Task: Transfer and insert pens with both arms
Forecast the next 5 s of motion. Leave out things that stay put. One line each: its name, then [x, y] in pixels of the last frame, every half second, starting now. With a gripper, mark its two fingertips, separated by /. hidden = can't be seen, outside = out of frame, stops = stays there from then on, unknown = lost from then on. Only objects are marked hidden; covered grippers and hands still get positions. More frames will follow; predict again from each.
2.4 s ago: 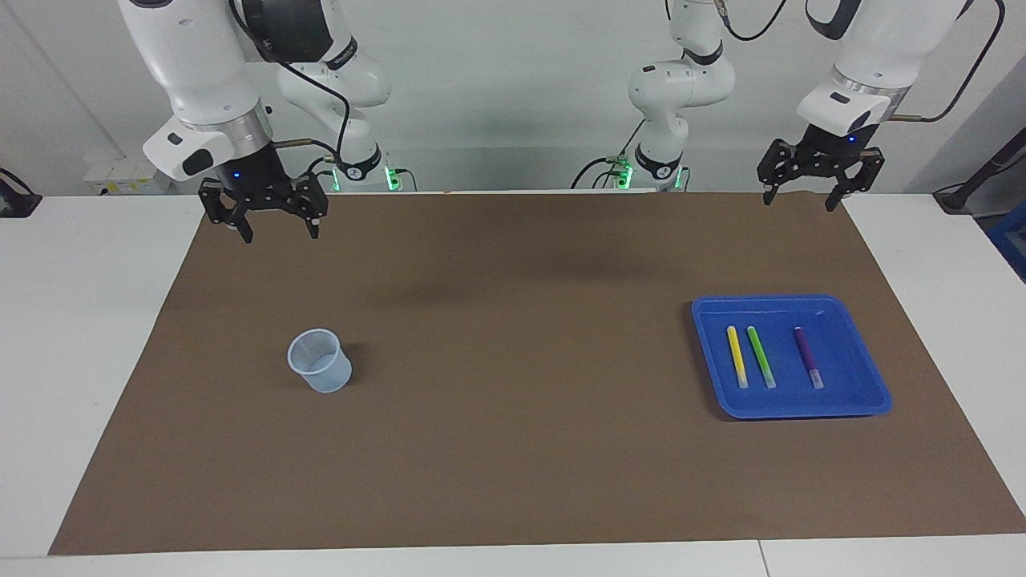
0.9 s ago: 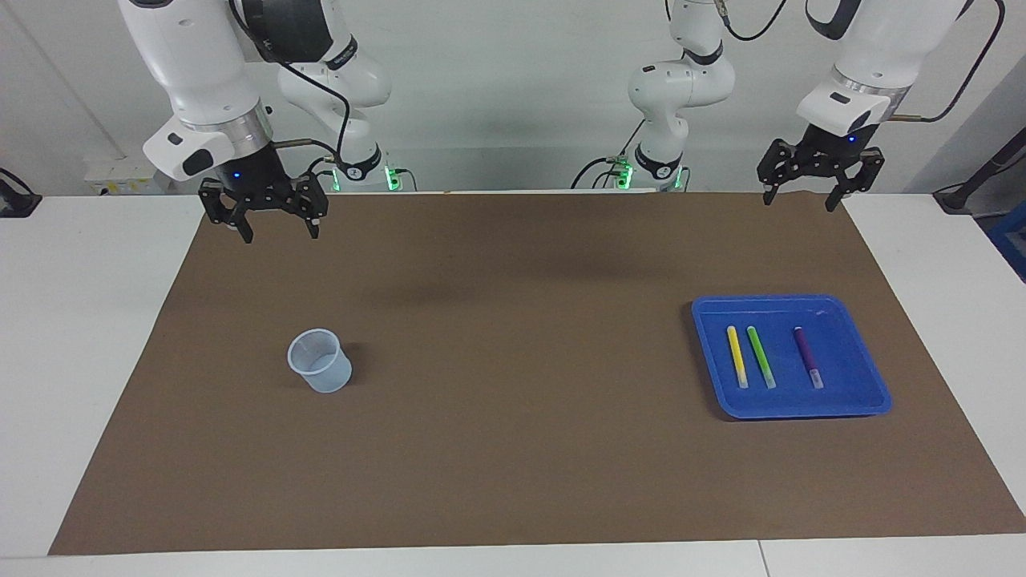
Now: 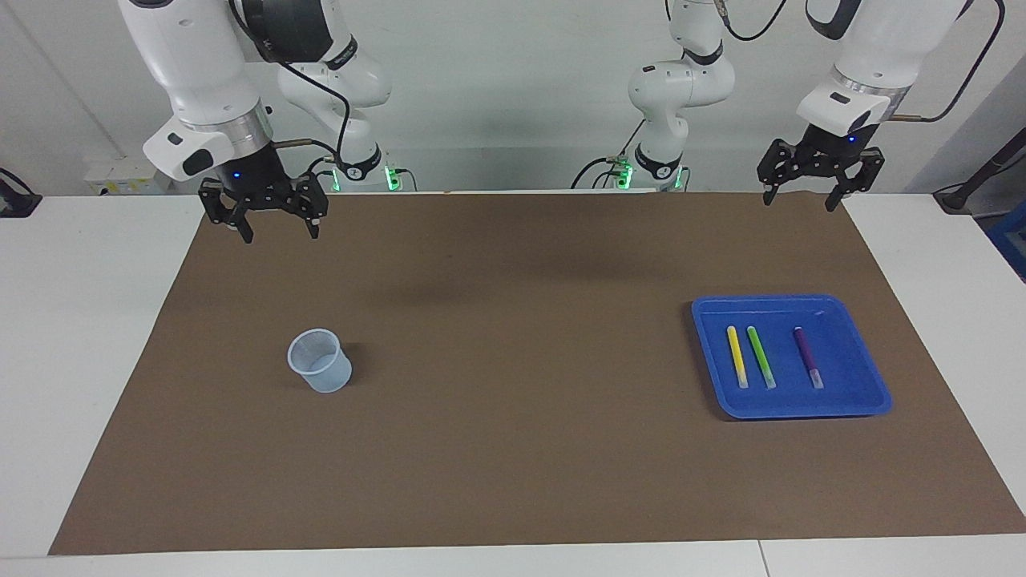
robot's right gripper: [252, 238]/[313, 234] [252, 238]/[313, 234] [252, 238]/[313, 234] [251, 238]/[312, 235] [259, 233]/[320, 229] [278, 230]/[337, 224] [299, 222]/[357, 213] [363, 219]/[415, 208] [426, 221]/[474, 208] [455, 231]/[501, 216] [492, 249]/[534, 232]

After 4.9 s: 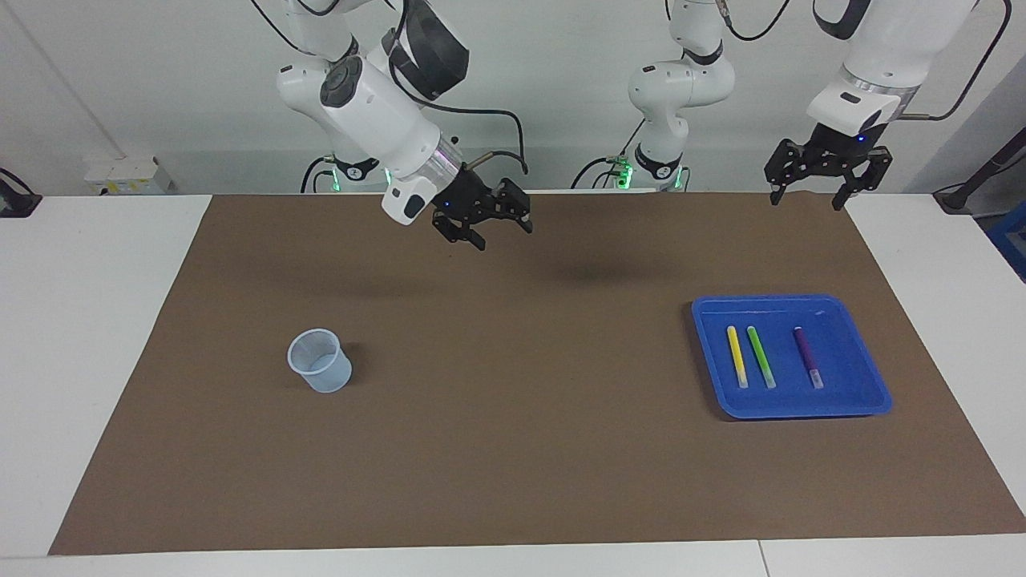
robot's left gripper: [777, 201]/[835, 206] [790, 226]/[852, 229] [795, 235]/[857, 238] [791, 296]/[840, 301] [779, 328]/[820, 327] [776, 363]/[813, 361] [778, 361]/[814, 360] [803, 370]/[839, 368] [791, 366]/[821, 366] [793, 363]/[822, 364] [804, 365]/[814, 365]
robot's right gripper: [484, 245]/[528, 229] [527, 258]/[569, 245] [540, 263]/[582, 250] stops

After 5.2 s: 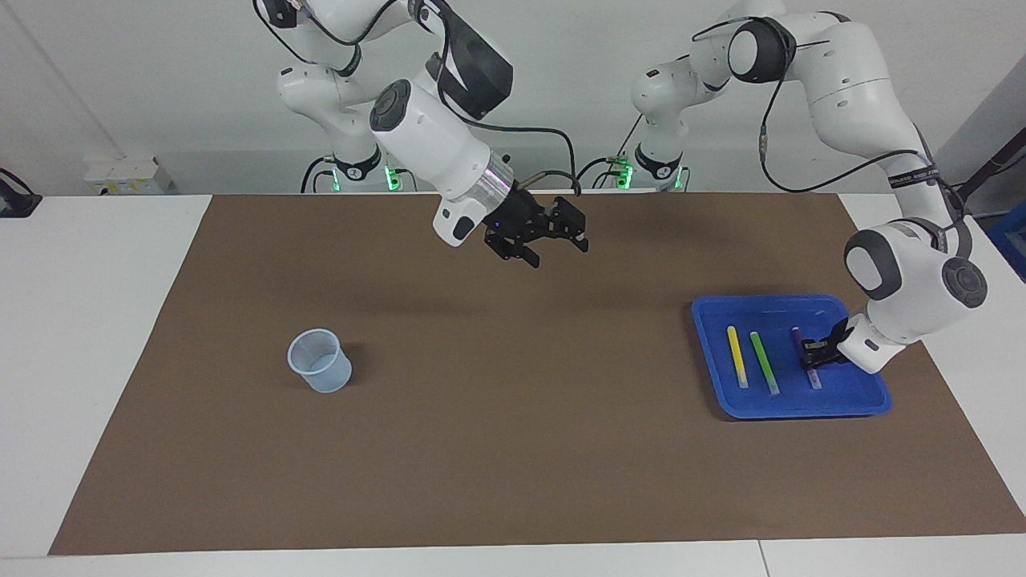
purple pen: [806, 357] [797, 345] [724, 311] [671, 296] [624, 280] [601, 274] [598, 274] [596, 274] [593, 275] [584, 275] [520, 284]
robot's left gripper: [805, 365]/[813, 365] [798, 353]/[805, 353] [724, 320]/[729, 315] [674, 305]/[677, 299] [614, 286]/[616, 279] [607, 285]/[608, 277] [604, 286]/[605, 278] [605, 287]/[606, 279] [601, 291]/[602, 278] [635, 304]/[643, 264] [685, 317]/[705, 294]
robot's right gripper: [539, 263]/[584, 247] [539, 264]/[584, 248] [539, 265]/[584, 249] [551, 268]/[594, 252] [571, 269]/[607, 255] [571, 272]/[601, 262] [575, 272]/[599, 263] [579, 272]/[593, 267] [580, 272]/[590, 268] [575, 273]/[585, 268] [527, 283]/[536, 279]

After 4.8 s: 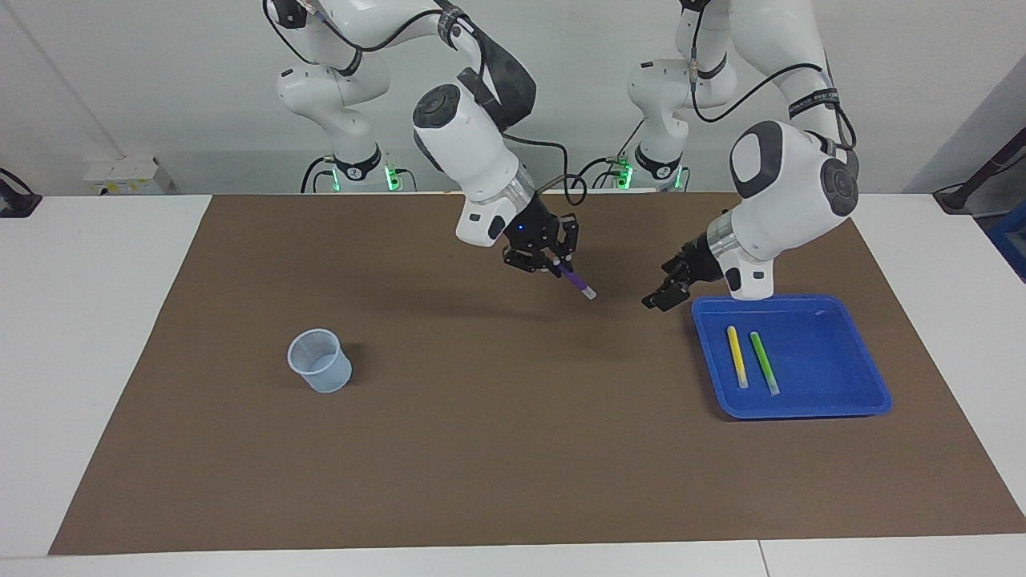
purple pen: [569, 274] [471, 295] [369, 320] [324, 329] [303, 329] [302, 329] [306, 350] [309, 364] stops
green pen: [765, 362] [765, 362] [765, 362] [765, 362] [765, 362] [765, 362] [766, 362] [770, 362] [771, 356] [734, 334] [665, 317]
robot's left gripper: [650, 306]/[667, 274] [705, 320]/[733, 304] [753, 336]/[796, 330] [781, 366]/[823, 360] [776, 370]/[809, 367] [764, 368]/[793, 365] [759, 369]/[779, 367] [765, 368]/[773, 367] [776, 366]/[784, 365] [734, 340]/[740, 337] [663, 325]/[666, 320]
robot's right gripper: [558, 275]/[568, 270] [471, 291]/[481, 286] [350, 319]/[360, 313] [315, 328]/[325, 322] [299, 329]/[309, 324] [297, 328]/[308, 323] [288, 333]/[315, 321] [278, 332]/[331, 312] [332, 296]/[385, 279] [399, 270]/[449, 249] [473, 252]/[522, 238]

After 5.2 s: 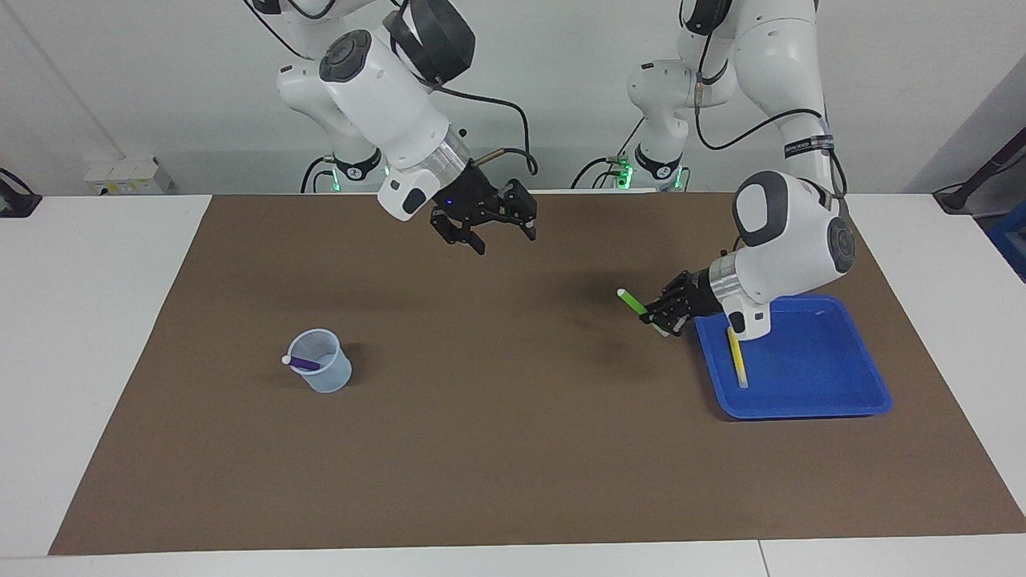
green pen: [643, 313] [595, 301] [557, 292] [538, 287] [531, 285] [531, 285] [531, 285] [531, 287] [531, 287] [530, 287] [510, 285]
robot's left gripper: [643, 321]/[645, 314] [595, 309]/[596, 302] [560, 301]/[560, 293] [542, 298]/[542, 290] [533, 293]/[533, 286] [532, 294]/[533, 286] [533, 295]/[534, 287] [533, 295]/[534, 288] [533, 296]/[533, 288] [533, 297]/[533, 287] [543, 312]/[543, 269]
robot's right gripper: [484, 250]/[532, 236] [513, 254]/[549, 245] [515, 269]/[548, 260] [513, 281]/[545, 272] [513, 283]/[538, 276] [510, 285]/[532, 279] [498, 286]/[522, 279] [501, 280]/[520, 274] [506, 277]/[518, 273] stops

